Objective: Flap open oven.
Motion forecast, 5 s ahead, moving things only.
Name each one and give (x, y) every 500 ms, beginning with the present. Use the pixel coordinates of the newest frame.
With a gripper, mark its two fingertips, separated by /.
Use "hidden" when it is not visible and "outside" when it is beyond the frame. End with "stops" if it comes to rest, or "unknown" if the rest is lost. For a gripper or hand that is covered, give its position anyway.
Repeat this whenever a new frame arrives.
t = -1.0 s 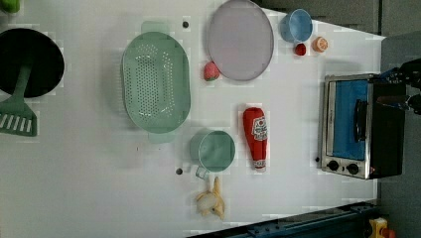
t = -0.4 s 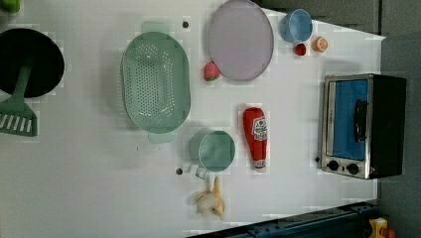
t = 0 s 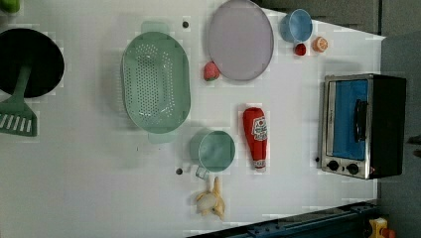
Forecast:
blue oven door with black handle: (351, 120) (351, 120) (351, 120) (351, 120) (351, 120) (351, 120) (350, 120) (349, 120) (344, 120) (333, 120) (320, 119)
robot gripper: (406, 141)/(413, 154) (389, 143)/(393, 148) (381, 133)/(383, 137) (375, 124)/(377, 128) (370, 122)/(372, 126) (362, 123)/(364, 126) (361, 121)/(363, 125) (358, 120)/(360, 124) (346, 118)/(348, 122) (324, 118)/(326, 122) (304, 119)/(306, 123)

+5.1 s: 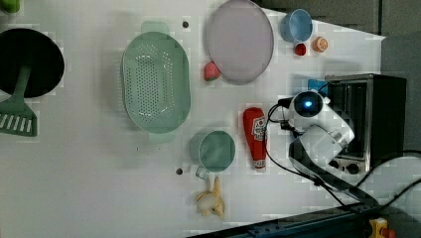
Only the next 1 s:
robot gripper: (299, 120)/(301, 124) (297, 106)/(300, 110) (296, 93)/(300, 97)

